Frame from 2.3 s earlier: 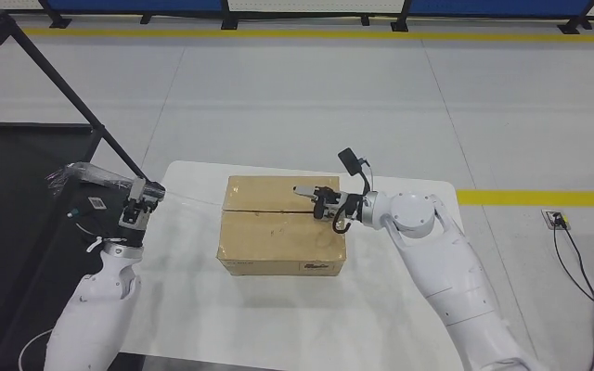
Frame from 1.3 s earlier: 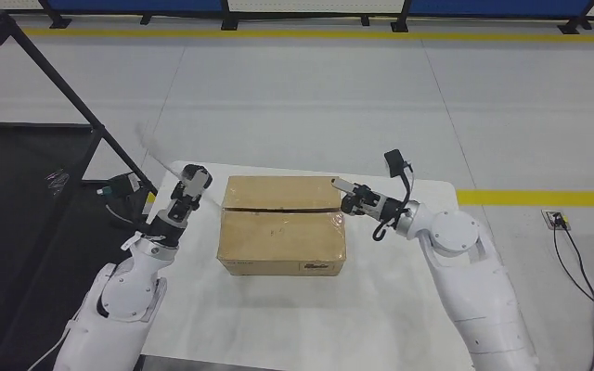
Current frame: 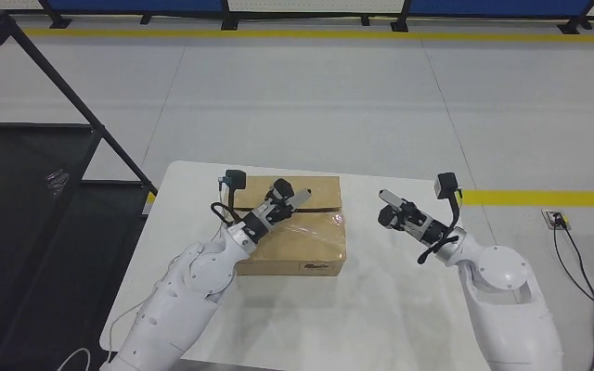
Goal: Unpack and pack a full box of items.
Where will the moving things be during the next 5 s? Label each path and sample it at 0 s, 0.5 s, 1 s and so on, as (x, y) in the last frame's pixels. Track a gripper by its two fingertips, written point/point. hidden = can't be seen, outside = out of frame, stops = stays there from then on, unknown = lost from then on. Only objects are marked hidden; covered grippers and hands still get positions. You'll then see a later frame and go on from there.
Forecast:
clear tape strip: (283, 225) (285, 227) (285, 227) (285, 227) (283, 224) (283, 220) (282, 215) stops
robot's left gripper: (286, 184)/(309, 192) (240, 159)/(253, 175) (159, 189)/(162, 207) (170, 199)/(172, 216) (169, 204)/(170, 219) (165, 204)/(163, 218) (161, 205)/(158, 219) (161, 205)/(158, 218) (173, 204)/(172, 218) (211, 199)/(207, 213) (234, 201)/(236, 202)
robot's right gripper: (381, 191)/(382, 212) (371, 206)/(391, 209) (346, 255)/(375, 225) (332, 264)/(370, 223) (307, 251)/(346, 208) (306, 246)/(342, 205) (308, 228)/(348, 191) (313, 211)/(355, 177) (315, 210)/(358, 177) (320, 209)/(367, 180) (316, 209)/(365, 182)

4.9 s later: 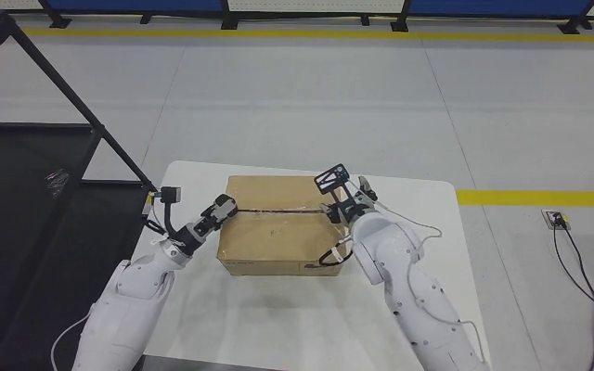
robot's left gripper: (231, 199)/(232, 202) (233, 200)/(235, 202) (221, 193)/(218, 200) (191, 198)/(185, 206) (189, 203)/(182, 210) (192, 204)/(185, 211) (194, 204)/(188, 211) (195, 204)/(189, 210) (198, 203)/(194, 208) stops
robot's right gripper: (318, 208)/(366, 181) (288, 216)/(326, 187) (281, 220)/(308, 198) (263, 206)/(270, 206) (270, 206)/(270, 206) (288, 205)/(289, 205) (308, 200)/(308, 200) (321, 205)/(321, 205) (344, 206)/(344, 206) (339, 210)/(339, 210) (338, 187)/(338, 187)

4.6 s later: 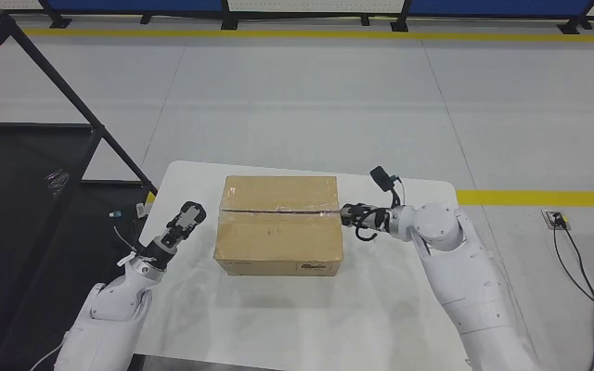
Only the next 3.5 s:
robot's left gripper: (198, 205)/(195, 209) (196, 207)/(193, 211) (184, 211)/(179, 214) (175, 214)/(167, 217) (166, 220)/(155, 222) (164, 221)/(154, 224) (178, 215)/(172, 220) (146, 202)/(145, 204)
robot's right gripper: (338, 212)/(338, 212) (322, 195)/(323, 195) (293, 207)/(294, 207) (272, 206)/(272, 206) (253, 204)/(254, 204) (240, 193)/(241, 194) (291, 170)/(291, 170) (397, 188)/(407, 193)

